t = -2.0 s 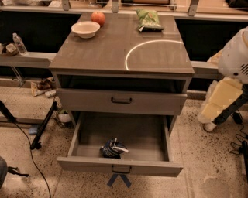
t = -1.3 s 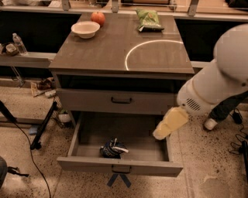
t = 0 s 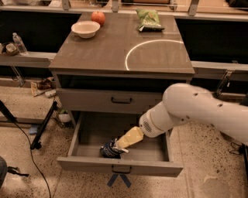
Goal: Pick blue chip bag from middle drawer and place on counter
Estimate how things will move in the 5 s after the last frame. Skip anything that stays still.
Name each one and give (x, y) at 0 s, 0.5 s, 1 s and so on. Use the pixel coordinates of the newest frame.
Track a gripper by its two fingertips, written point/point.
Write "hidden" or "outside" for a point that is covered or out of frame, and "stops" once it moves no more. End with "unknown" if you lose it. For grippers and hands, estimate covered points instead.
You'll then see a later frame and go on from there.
blue chip bag: (114, 149) (114, 149) (114, 149) (114, 149) (114, 149) (114, 149) (113, 149) (113, 149) (115, 145) (121, 138) (133, 129)
robot gripper with yellow fingers: (119, 146)/(116, 143) (112, 150)/(110, 146) (108, 149)/(106, 145) (106, 147)/(105, 143) (107, 147)/(105, 144) (105, 150)/(104, 146) (105, 152)/(104, 148) (108, 152)/(106, 148) (112, 147)/(111, 143) (119, 139)/(118, 136) (130, 130)/(130, 127)

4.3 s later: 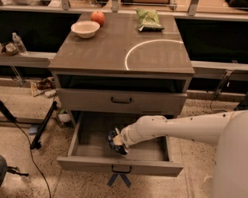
blue chip bag: (117, 142) (129, 132) (138, 125) (144, 120) (150, 114) (161, 100) (172, 81) (158, 62) (143, 43) (131, 32) (122, 37)
robot gripper with yellow fingers: (115, 142)/(115, 138) (126, 133)/(126, 130) (135, 127)/(136, 124) (143, 122)/(143, 119) (149, 117)/(149, 113) (161, 104)/(161, 100) (174, 86)/(175, 82) (160, 67)/(161, 64) (147, 48)/(147, 45) (133, 37)/(135, 33) (121, 40)/(123, 36)

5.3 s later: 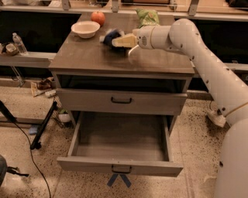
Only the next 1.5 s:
robot gripper with yellow fingers: (113, 43)/(115, 38) (118, 47)/(121, 40) (131, 48)/(133, 42) (143, 47)/(143, 43)

